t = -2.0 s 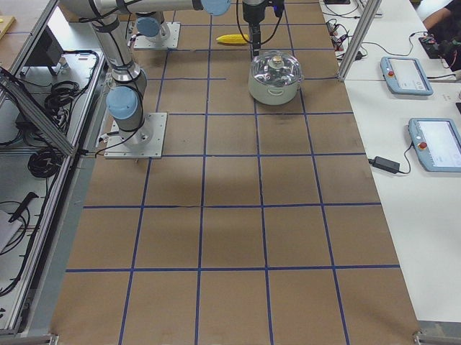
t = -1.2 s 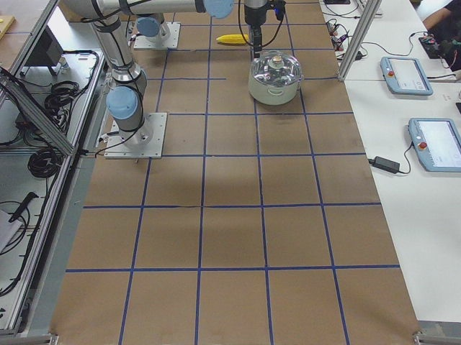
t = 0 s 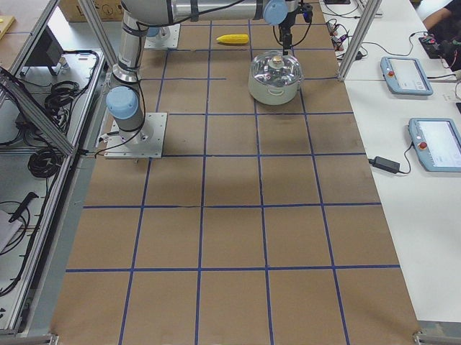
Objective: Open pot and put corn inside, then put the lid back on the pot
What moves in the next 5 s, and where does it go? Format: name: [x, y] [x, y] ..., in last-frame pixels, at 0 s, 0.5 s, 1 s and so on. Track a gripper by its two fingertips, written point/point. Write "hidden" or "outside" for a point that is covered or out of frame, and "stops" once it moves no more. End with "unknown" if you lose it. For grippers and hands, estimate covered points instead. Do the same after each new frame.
glass pot lid: [276, 68] [276, 68] [276, 68] [276, 68] [276, 68] [277, 67] [281, 66] [284, 64] [286, 61] [289, 58] [292, 61]
robot's left gripper: outside outside outside outside outside outside outside outside [241, 6]/[240, 14] [241, 25]/[240, 34] [238, 34]/[237, 43]
robot's right gripper: [282, 42]/[285, 54] [286, 51]/[289, 63] [281, 54]/[285, 65] [277, 56]/[281, 67] [277, 57]/[281, 68] [278, 60]/[280, 67] [283, 58]/[285, 64] [288, 49]/[290, 55] [292, 40]/[293, 47] [294, 43]/[296, 51] [296, 49]/[297, 57]

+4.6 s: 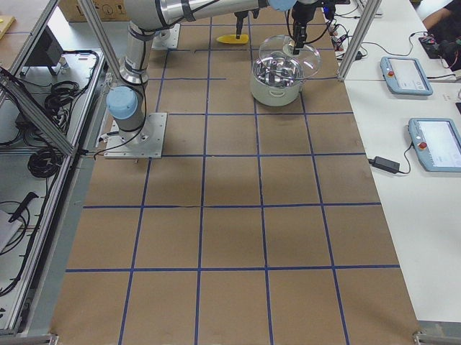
glass pot lid: [290, 57] [293, 63] [296, 69] [299, 75] [299, 76] [300, 76] [300, 76] [300, 76] [299, 74] [299, 69] [296, 64]
yellow corn cob: [233, 40] [236, 37] [238, 34] [242, 32] [262, 38] [275, 47] [275, 60] [276, 73] [276, 79] stops
robot's left gripper: [240, 27]/[239, 37] [238, 35]/[237, 44] [238, 37]/[238, 42] [247, 30]/[247, 33] [266, 31]/[266, 34] [285, 44]/[285, 47] [288, 58]/[288, 60] [286, 61]/[287, 66] [286, 49]/[287, 60] [278, 17]/[279, 28] outside/[253, 5]
robot's right gripper: [295, 45]/[296, 53] [296, 50]/[297, 58] [301, 58]/[302, 65] [304, 63]/[305, 71] [304, 64]/[305, 72] [304, 64]/[305, 72] [304, 64]/[305, 72] [304, 63]/[305, 71] [305, 62]/[305, 70] [304, 57]/[305, 65] [302, 47]/[303, 54]

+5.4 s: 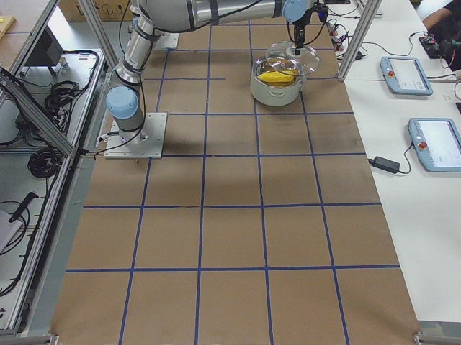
glass pot lid: [292, 59] [290, 62] [288, 64] [286, 67] [282, 68] stops
robot's right gripper: [297, 48]/[298, 54] [293, 54]/[294, 60] [291, 56]/[292, 62] [290, 57]/[291, 63] [288, 58]/[289, 64] [283, 59]/[284, 65] stops

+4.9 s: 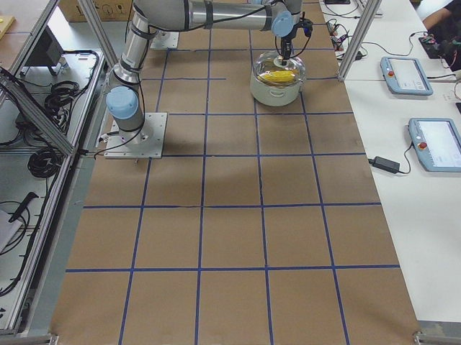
robot's right gripper: [283, 59]/[284, 65] [283, 59]/[284, 65] [281, 61]/[282, 67] [281, 60]/[282, 66] [282, 58]/[283, 66] [287, 53]/[289, 62] [295, 47]/[297, 56] [294, 42]/[296, 52] [280, 41]/[282, 52] [266, 36]/[268, 50] [257, 40]/[258, 54]

